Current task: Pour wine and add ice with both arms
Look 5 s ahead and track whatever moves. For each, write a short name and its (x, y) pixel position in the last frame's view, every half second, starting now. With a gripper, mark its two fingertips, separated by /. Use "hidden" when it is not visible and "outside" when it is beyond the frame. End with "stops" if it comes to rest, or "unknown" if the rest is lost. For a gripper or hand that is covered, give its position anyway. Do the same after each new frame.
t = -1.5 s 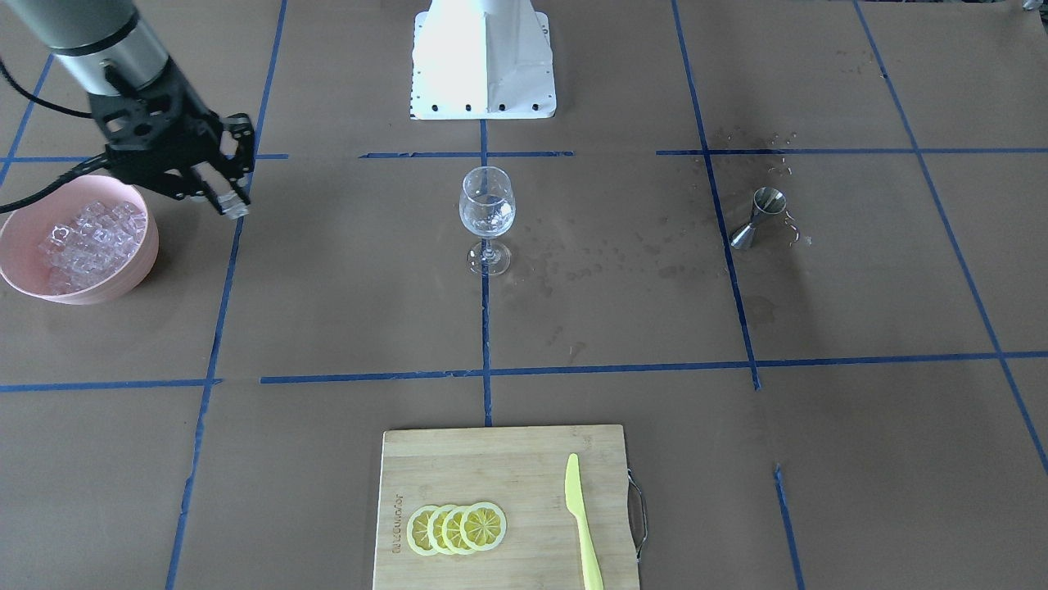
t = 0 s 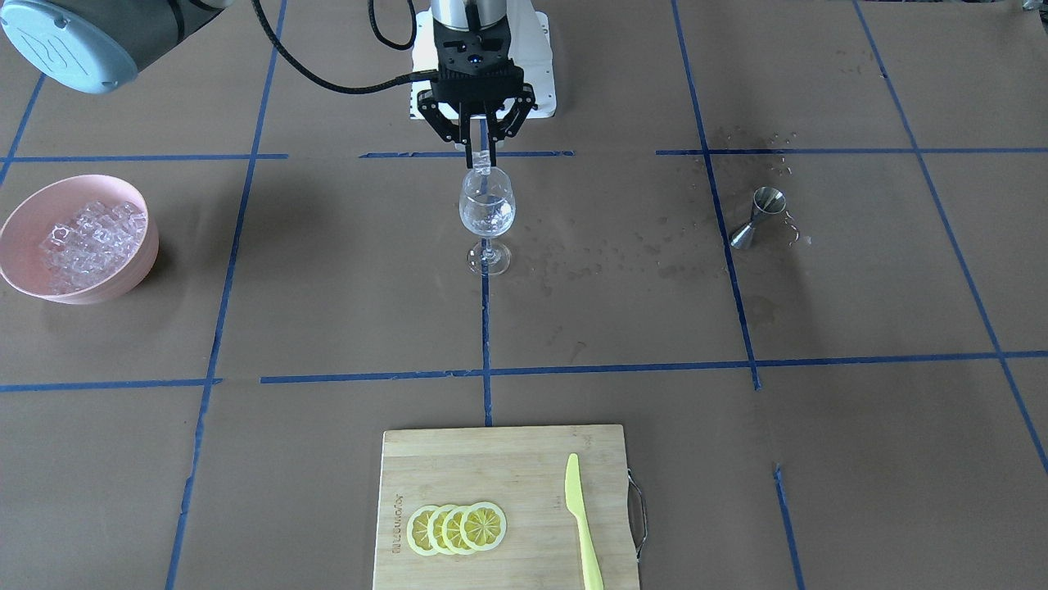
clear ice cube: (480, 161) (483, 188) (486, 213) stops
robot's right gripper: (493, 164)/(475, 166) (497, 170)/(477, 171) (519, 158)/(461, 163) (501, 164)/(432, 172) (333, 225)/(253, 240) (59, 268)/outside outside outside outside outside outside

